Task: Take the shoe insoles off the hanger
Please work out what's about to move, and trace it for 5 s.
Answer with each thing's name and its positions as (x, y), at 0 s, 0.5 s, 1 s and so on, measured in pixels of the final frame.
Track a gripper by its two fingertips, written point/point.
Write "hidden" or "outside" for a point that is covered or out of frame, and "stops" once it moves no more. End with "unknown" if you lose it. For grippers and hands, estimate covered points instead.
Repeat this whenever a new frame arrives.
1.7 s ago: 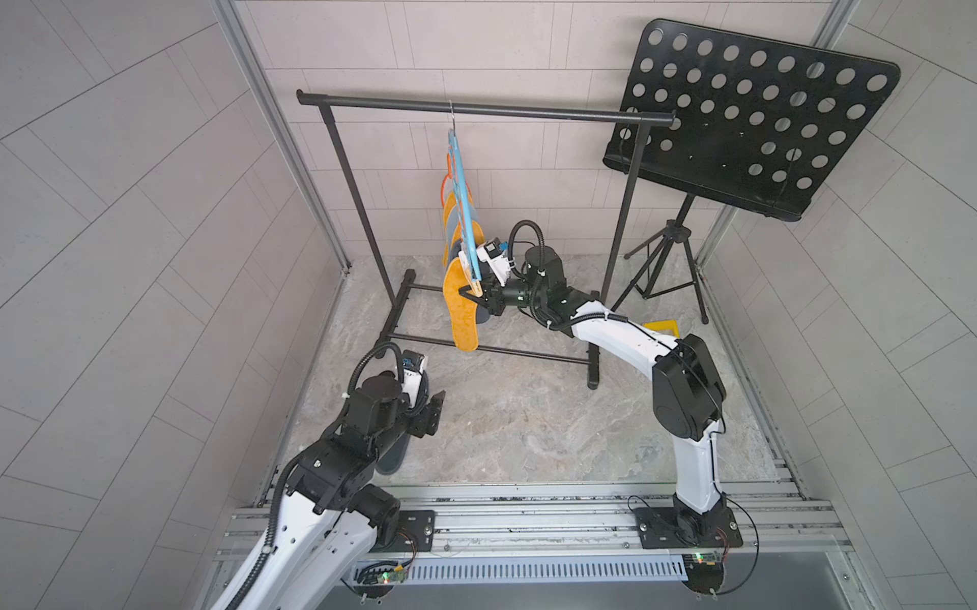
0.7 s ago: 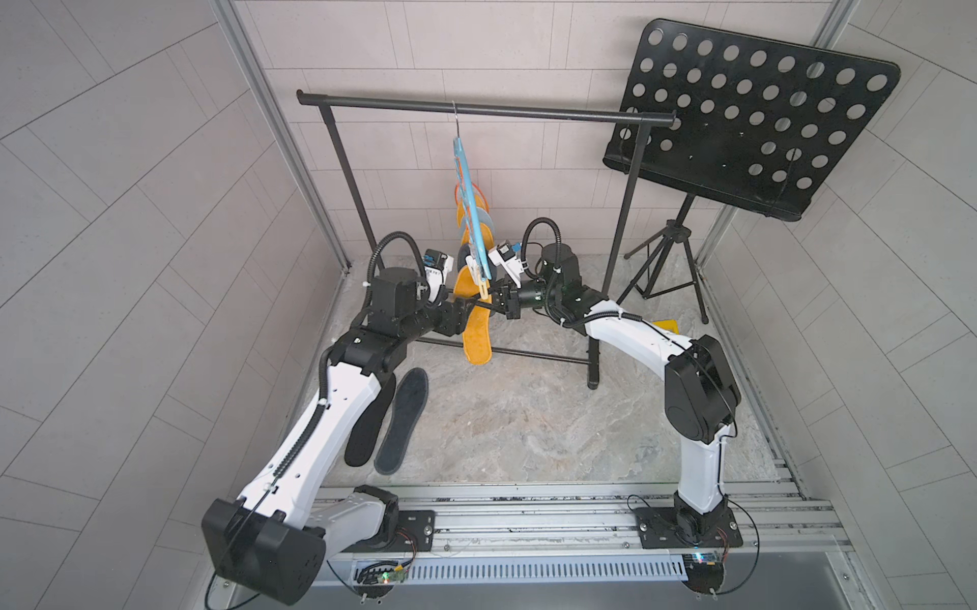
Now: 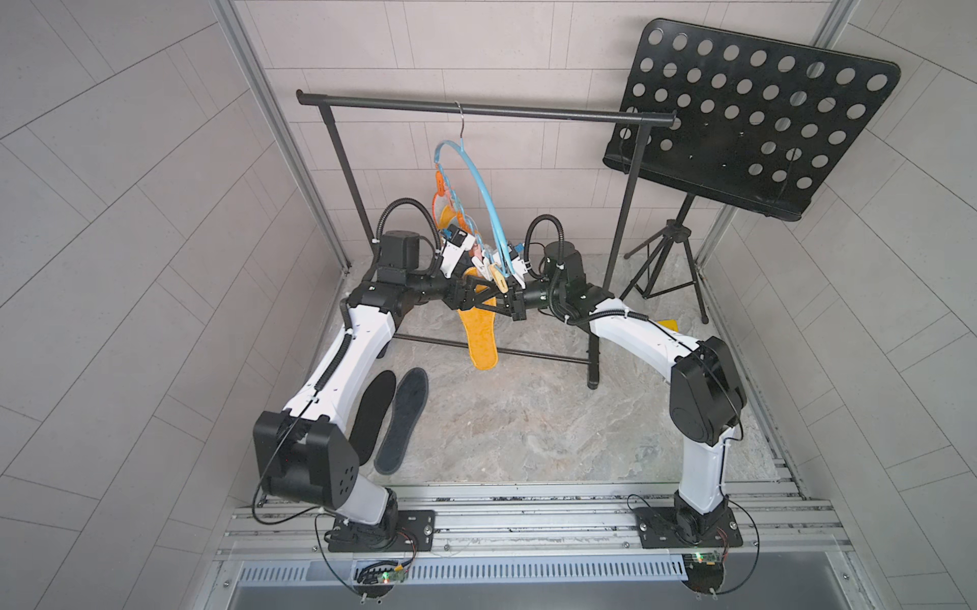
orange insole: (479, 319) (477, 320) (476, 320) (475, 322) (476, 320) (489, 383) (474, 408) (444, 418) stops
left gripper: (492, 293)/(485, 282) (481, 296)/(477, 284) (480, 286)/(477, 272) (484, 267)/(481, 256) (485, 264)/(484, 256) (492, 256)/(490, 249) (484, 261)/(482, 251) (482, 259)/(481, 249) (482, 263)/(480, 250) stops
right gripper: (473, 305)/(476, 302) (473, 305)/(476, 302) (473, 305)/(476, 302) (472, 305)/(475, 302) (475, 305)/(478, 302) (481, 366)/(484, 363) (471, 387)/(473, 382) (446, 399)/(449, 394) (452, 396)/(458, 382) (538, 385)/(544, 376) (597, 404)/(604, 398)

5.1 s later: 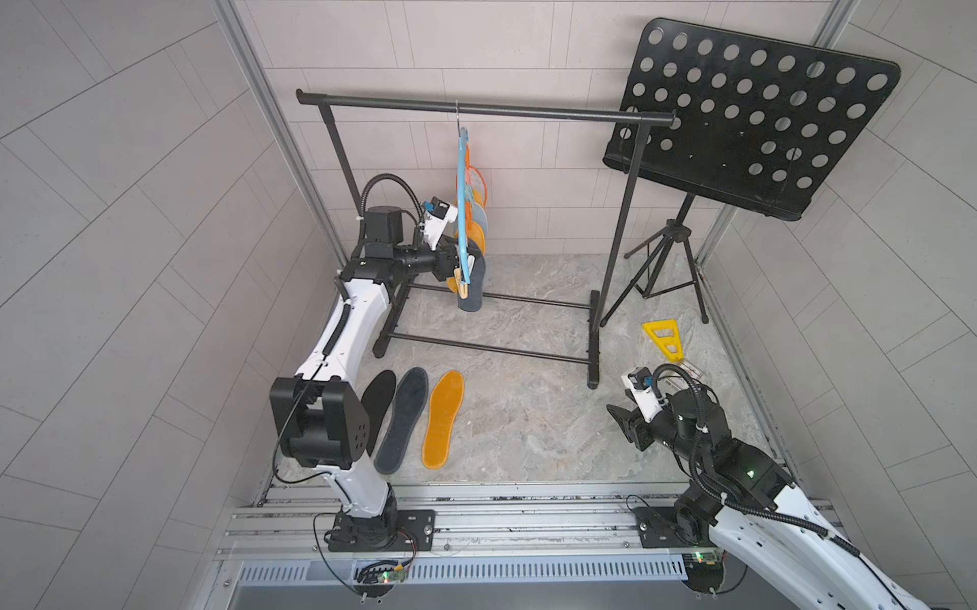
left gripper: (475, 264)/(472, 249) (475, 303)/(466, 294) (466, 347)/(458, 341) (461, 368)/(453, 364) (456, 389)/(447, 386) (459, 390)/(450, 387) (461, 392)/(452, 389) stops
right gripper: (606, 409)/(614, 404) (606, 409)/(614, 404) (605, 408)/(613, 404) (604, 408)/(612, 403) (603, 407)/(611, 403) (551, 352)/(563, 339) (492, 270)/(505, 252) (470, 266)/(482, 248) (463, 269)/(475, 252) stops

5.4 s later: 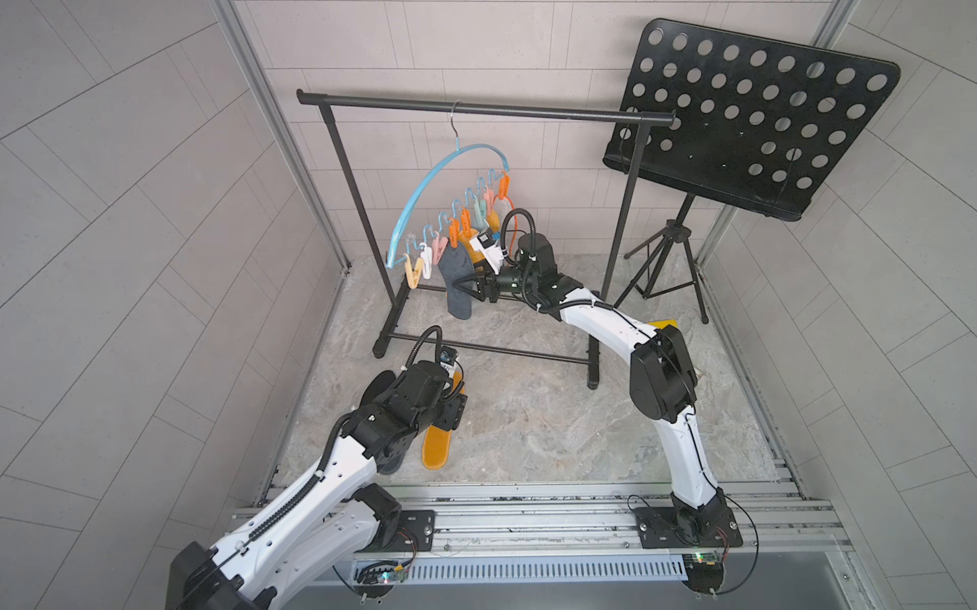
blue clip hanger: (449, 207) (449, 204) (450, 204) (469, 208) (489, 212) (487, 217) (482, 215) (483, 215) (481, 214) (475, 213) (472, 213)
dark grey insole: (456, 281) (458, 276) (464, 279) (479, 293) (493, 307) (495, 311) (504, 308) (500, 313) (499, 322) (510, 368) (500, 404)
orange insole: (472, 253) (473, 250) (478, 253) (473, 262) (469, 270) (479, 278) (498, 261) (482, 267) (470, 266) (464, 261) (463, 260)
light blue insole: (482, 239) (485, 239) (489, 239) (470, 249) (452, 258) (466, 256) (496, 244) hidden (455, 255) hidden (452, 250)
left gripper: (467, 396)/(458, 393) (469, 398)/(459, 395) (467, 396)/(458, 393) (468, 373)/(460, 368) (469, 349)/(463, 343) (487, 276)/(482, 264) (485, 267)/(482, 253) (491, 249)/(489, 239) (497, 239)/(494, 231) stops
right gripper: (453, 285)/(466, 273) (450, 287)/(463, 281) (456, 282)/(461, 281) (470, 297)/(474, 295) (484, 313)/(487, 310) (485, 316)/(489, 313) (492, 316)/(495, 313) (489, 321)/(492, 318) (490, 330)/(493, 327) (503, 374)/(506, 370) (498, 406)/(500, 401)

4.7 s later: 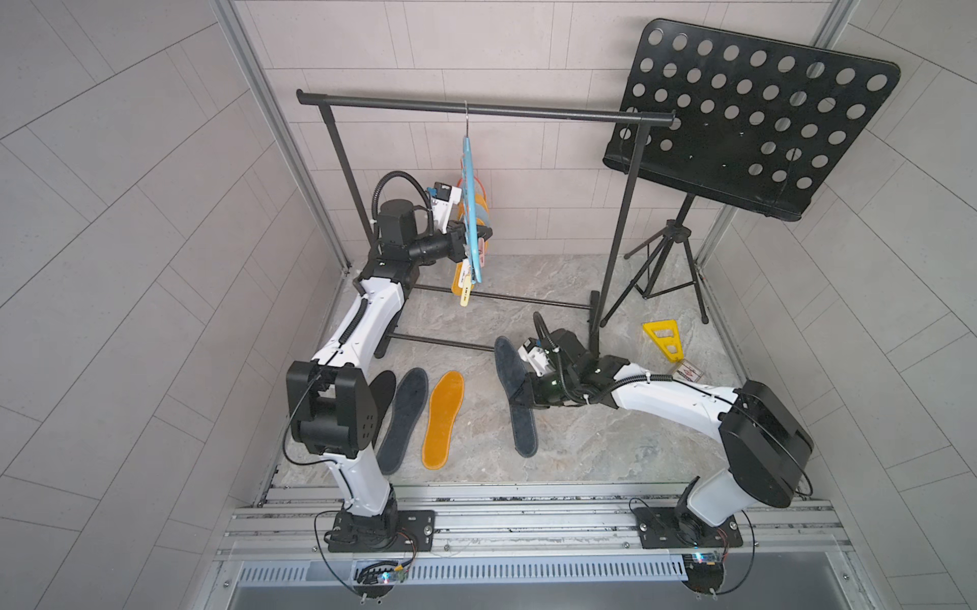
dark grey insole: (516, 396) (490, 409) (478, 410) stops
light blue insole: hidden (452, 250) hidden hidden hidden hidden (484, 247) stops
left gripper: (492, 235)/(489, 227) (492, 233)/(489, 227) (491, 234)/(488, 226) (490, 235)/(487, 226) (488, 237)/(485, 227) (486, 239)/(483, 230) (480, 278)/(474, 270) (456, 356)/(449, 350) (451, 377)/(444, 371) (452, 380)/(446, 374) (456, 383)/(449, 377)
right gripper: (510, 400)/(513, 395) (490, 410)/(492, 406) (475, 410)/(478, 403) (515, 399)/(520, 385) (603, 367)/(609, 359) (616, 386)/(622, 380) (618, 390)/(624, 384) (618, 390)/(624, 384) (609, 389)/(616, 383) (564, 353)/(578, 343) (512, 294)/(529, 282)

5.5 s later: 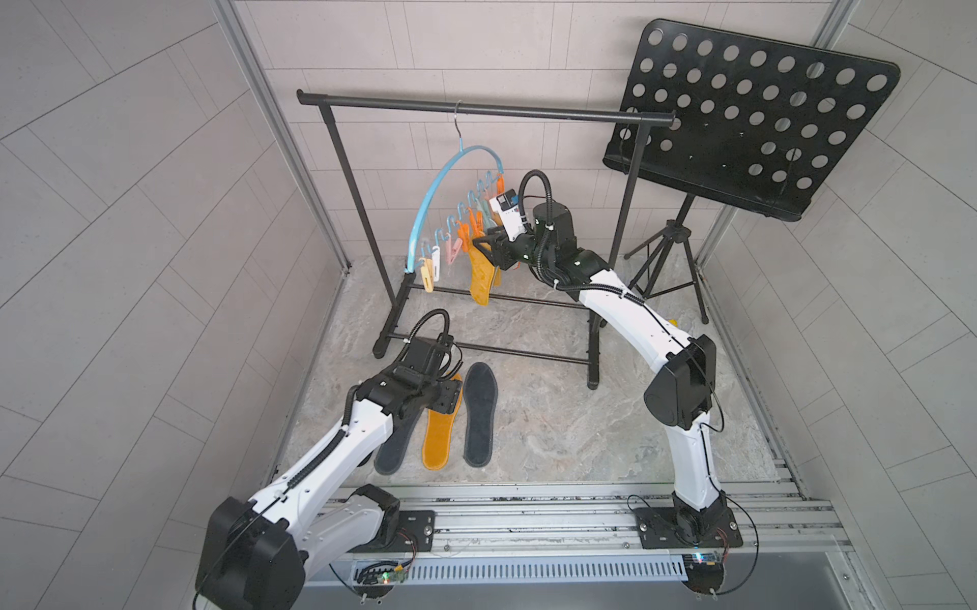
orange insole: (481, 264) (456, 261) (448, 256) (456, 264) (469, 282) (497, 304) (528, 350) (543, 409) (526, 419) (520, 420) (518, 421)
right gripper: (472, 242)/(487, 230) (459, 256)/(474, 246) (448, 259)/(462, 253) (448, 259)/(457, 257) (463, 275)/(467, 272) (489, 296)/(492, 293) (519, 342)/(522, 339) (534, 400)/(537, 395) (515, 407)/(518, 402) (521, 398)/(526, 391) (533, 389)/(540, 378)

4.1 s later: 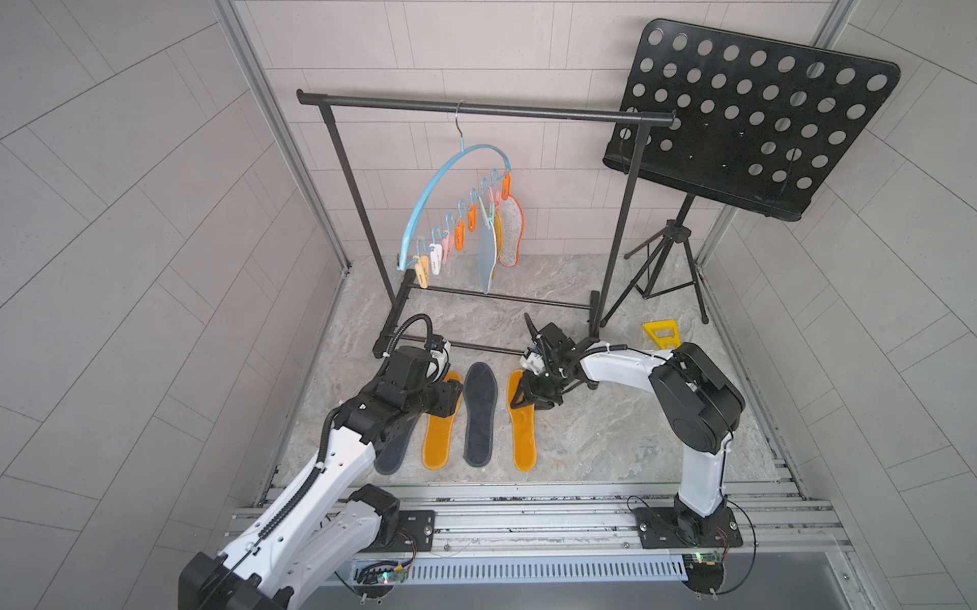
left gripper: (463, 386)/(455, 381) (462, 386)/(454, 381) (461, 386)/(454, 381) (462, 386)/(454, 381) (464, 387)/(456, 382) (464, 387)/(456, 383) (464, 387)/(456, 383) (464, 387)/(456, 383) (464, 389)/(456, 384) (458, 373)/(451, 367) (447, 311)/(440, 301)
right gripper: (511, 406)/(514, 401) (523, 396)/(529, 388) (535, 387)/(543, 375) (563, 382)/(571, 373) (592, 400)/(601, 392) (540, 333)/(552, 324) (492, 267)/(508, 260) (472, 252)/(488, 246) (467, 254)/(480, 252) (469, 257)/(476, 256) (474, 268)/(478, 265)

